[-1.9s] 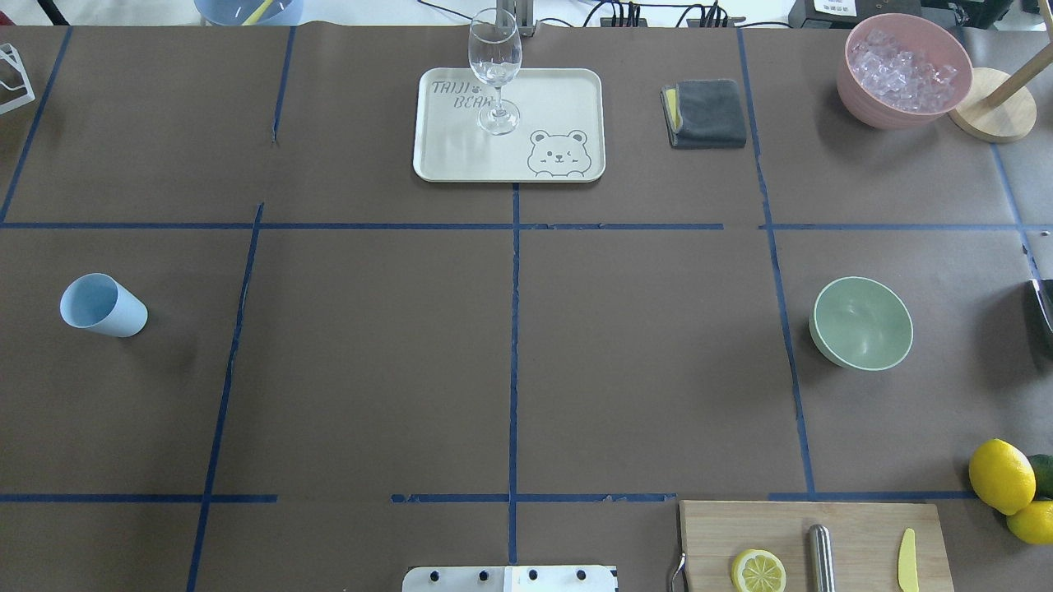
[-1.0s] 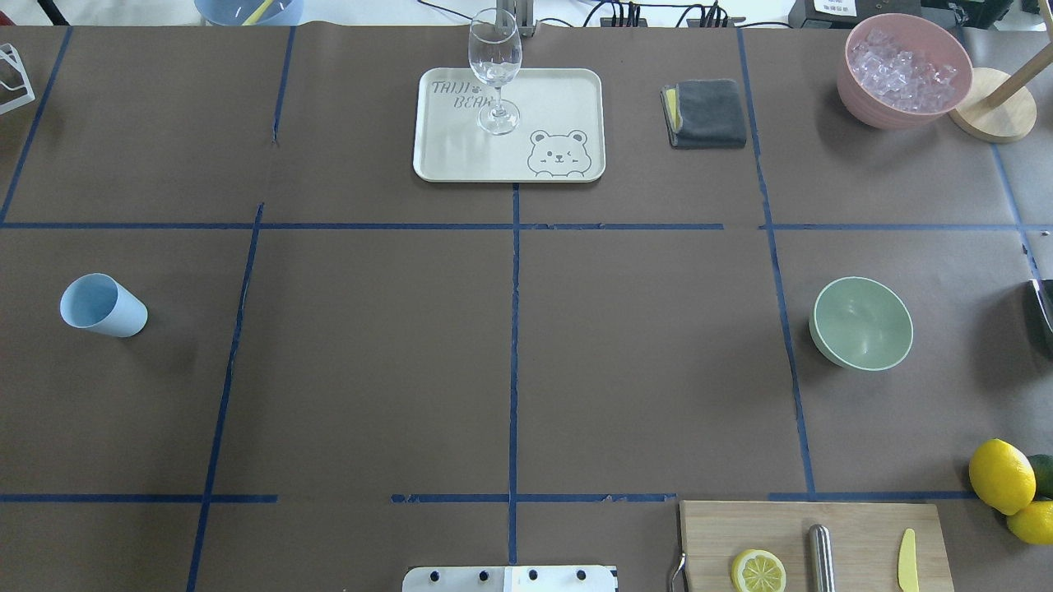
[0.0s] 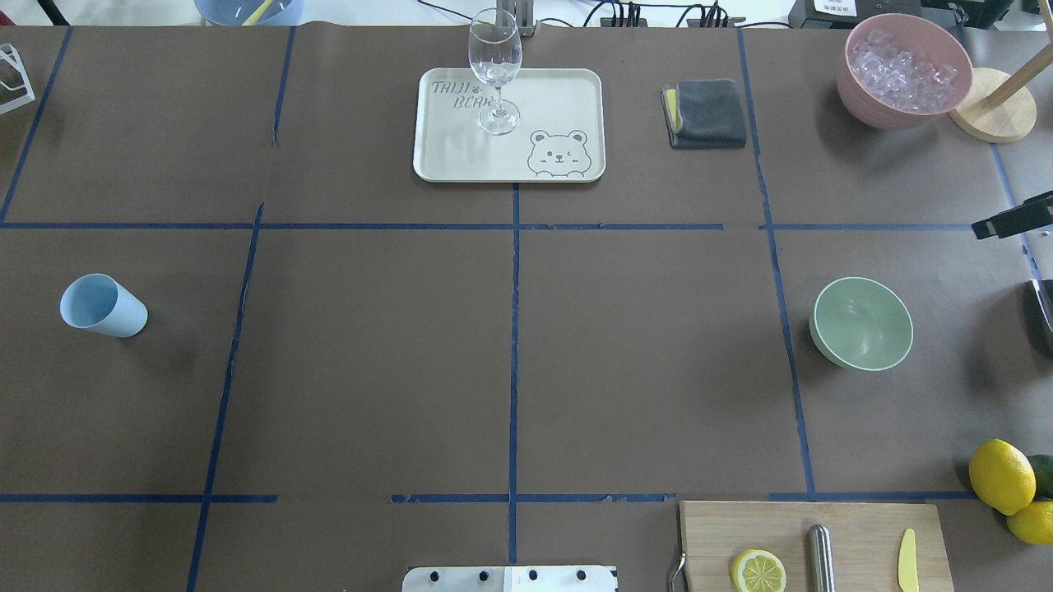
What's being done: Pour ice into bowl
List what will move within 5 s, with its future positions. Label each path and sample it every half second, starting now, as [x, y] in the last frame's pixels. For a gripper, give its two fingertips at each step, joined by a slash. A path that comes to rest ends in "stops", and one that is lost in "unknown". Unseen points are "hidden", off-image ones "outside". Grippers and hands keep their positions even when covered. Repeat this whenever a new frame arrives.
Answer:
green bowl: [861, 324] [861, 324] [860, 324] [836, 313] [766, 273] [623, 266] [484, 269] [429, 304] stops
robot's right gripper: [984, 230]/[1034, 208] [877, 275]/[927, 260] [866, 307]/[902, 296] [874, 301]/[878, 300] [798, 263]/[800, 263] [654, 246]/[656, 246] [528, 273]/[531, 273] [472, 308]/[476, 309] [453, 296]/[495, 300] [512, 201]/[575, 206] [710, 122]/[771, 112]

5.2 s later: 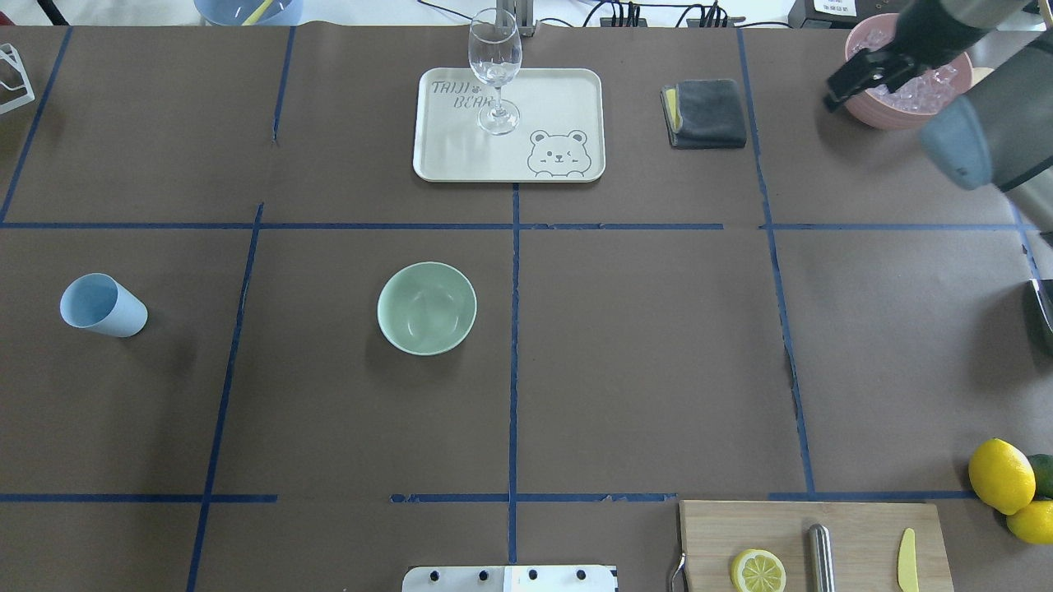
robot's left gripper: outside outside outside/[20, 220] [16, 260]/[78, 275] [13, 303]/[79, 314] [50, 322]/[114, 331] [68, 327]/[131, 336] [69, 309]/[132, 316] [80, 290]/[143, 295] [77, 282]/[140, 286] [88, 281]/[148, 285]
robot's right gripper: [827, 107]/[883, 89] [981, 125]/[1030, 100] [1003, 141]/[1051, 116] [1032, 143]/outside stops

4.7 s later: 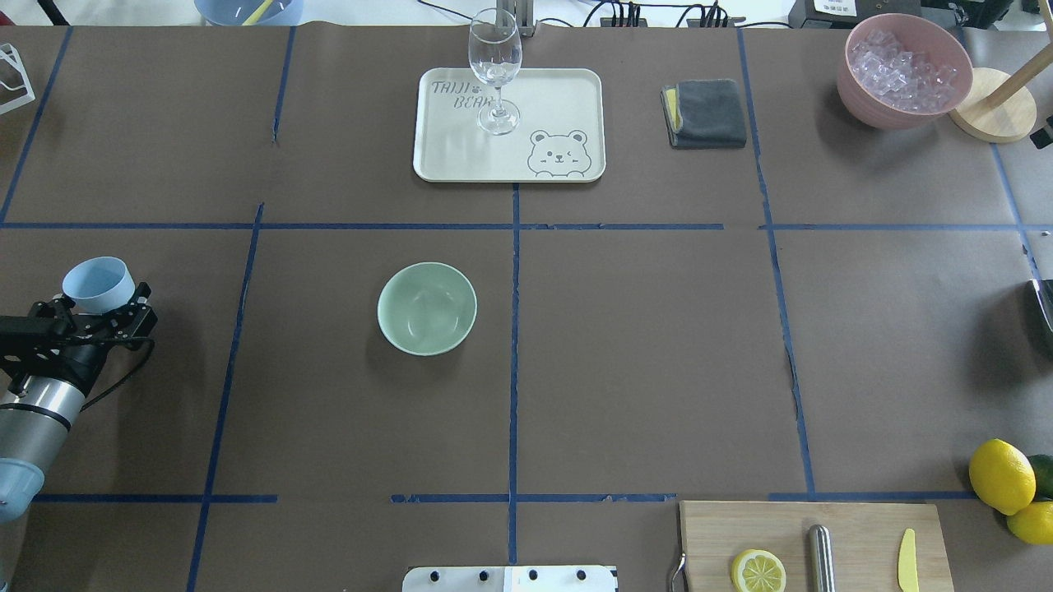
light blue cup: [104, 289] [103, 287] [111, 282] [170, 265] [226, 249] [284, 251] [338, 269] [350, 296] [353, 295] [352, 282] [353, 273]
ice cubes: hidden hidden hidden hidden hidden [282, 261] [334, 270] hidden hidden hidden hidden
robot's left gripper: [82, 282]/[145, 286] [96, 279]/[146, 281] [110, 272]/[154, 276] [159, 247]/[207, 263] [220, 233]/[268, 253] [260, 214]/[308, 238] [322, 243]/[355, 272] [341, 263]/[357, 290] [352, 267]/[359, 293] [353, 241]/[356, 268] [358, 241]/[357, 267]
robot's right gripper: [1039, 141]/outside [1039, 141]/outside [1040, 141]/outside outside outside outside stops

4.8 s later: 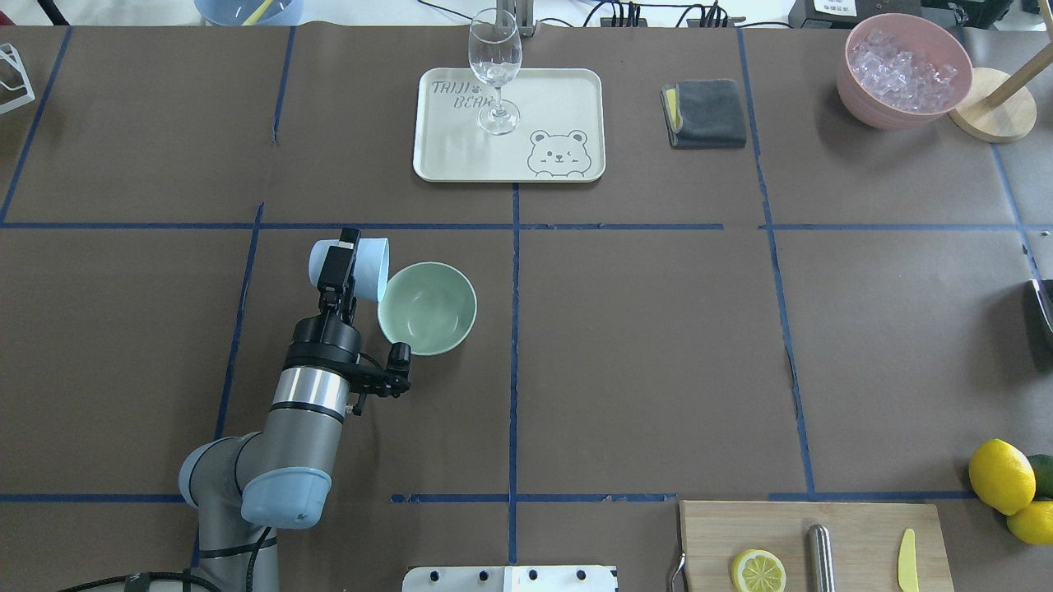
light blue cup: [350, 268] [358, 281] [366, 295] [370, 298] [370, 291] [371, 271] [367, 266] [365, 263] [362, 259] [291, 278] [203, 296]
robot's left gripper: [353, 233]/[353, 260] [370, 259]/[366, 284] [377, 268]/[369, 292] [376, 269]/[368, 292] [376, 259]/[371, 284] [363, 233]/[377, 263] [346, 234]/[394, 263] [367, 233]/[423, 251] [358, 236]/[410, 249] [287, 257]/[337, 271] [211, 279]/[255, 289]

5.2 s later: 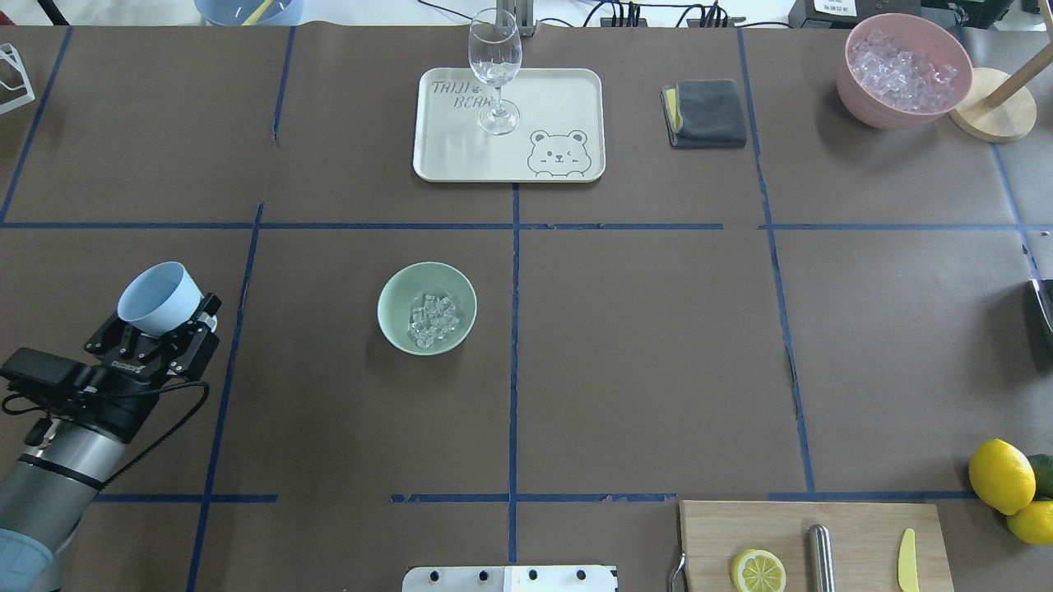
light blue cup: [166, 303] [82, 304] [40, 286] [52, 289] [63, 292] [71, 295] [82, 298] [85, 300] [89, 303] stops
robot's left gripper: [173, 287]/[216, 296] [84, 288]/[128, 295] [38, 271]/[86, 276] [45, 273]/[94, 278] [61, 277]/[109, 282] [69, 280]/[116, 285] [79, 283]/[125, 288] [76, 286]/[128, 292] [69, 288]/[132, 295] [61, 274]/[123, 280] [33, 229]/[99, 234]

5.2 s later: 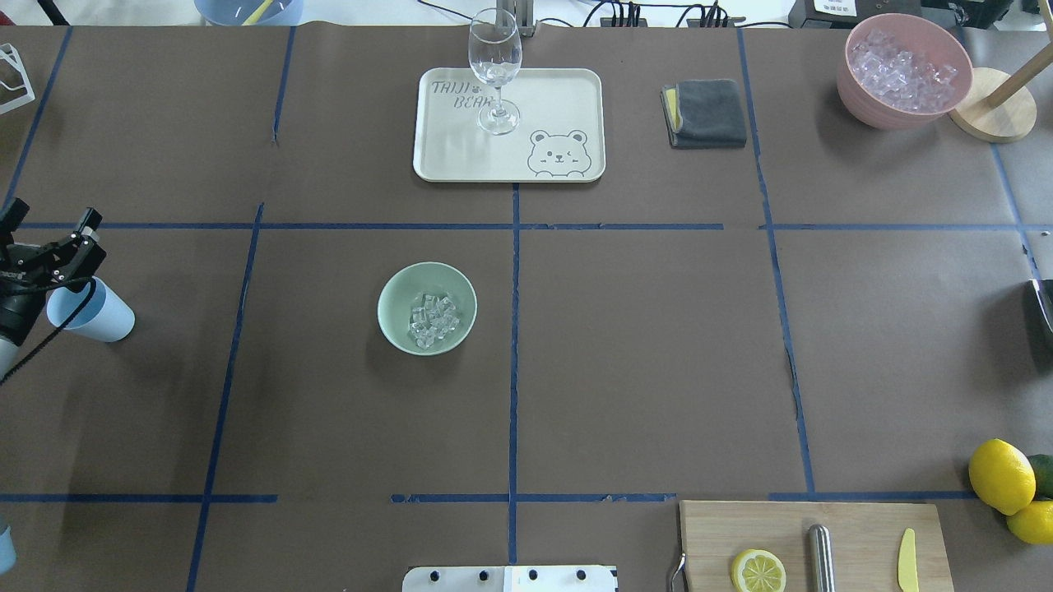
green bowl: [426, 309] [426, 309] [426, 309] [426, 309] [426, 309] [426, 309] [427, 309] [429, 310] [440, 295] [496, 268] [656, 247]
ice cubes: [433, 319] [433, 319] [433, 319] [433, 319] [433, 319] [433, 319] [434, 320] [436, 321] [445, 307] [496, 281] [648, 260]
robot's left gripper: [25, 203]/[93, 213] outside/[51, 161] outside outside outside outside outside outside outside outside outside
robot's right gripper: outside outside outside [881, 168]/[939, 155] [632, 257]/[697, 250] [487, 294]/[551, 291] [467, 307]/[522, 303] [474, 309]/[491, 308] [460, 303]/[463, 303] [539, 263]/[542, 263] [722, 237]/[724, 237]

